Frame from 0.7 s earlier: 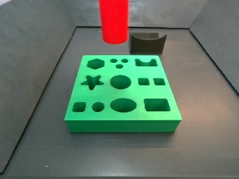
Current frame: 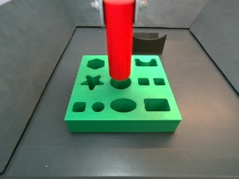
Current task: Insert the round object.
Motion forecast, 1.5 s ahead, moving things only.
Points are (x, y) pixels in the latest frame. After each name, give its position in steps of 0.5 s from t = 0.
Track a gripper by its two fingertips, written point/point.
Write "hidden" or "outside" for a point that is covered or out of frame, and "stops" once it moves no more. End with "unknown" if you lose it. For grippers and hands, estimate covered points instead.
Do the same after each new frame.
red cylinder peg: (119, 38) (118, 51) (121, 51) (122, 51)
robot gripper: (104, 27)/(135, 27) (103, 40)/(134, 41) (106, 40)/(136, 41) (108, 40)/(138, 41)

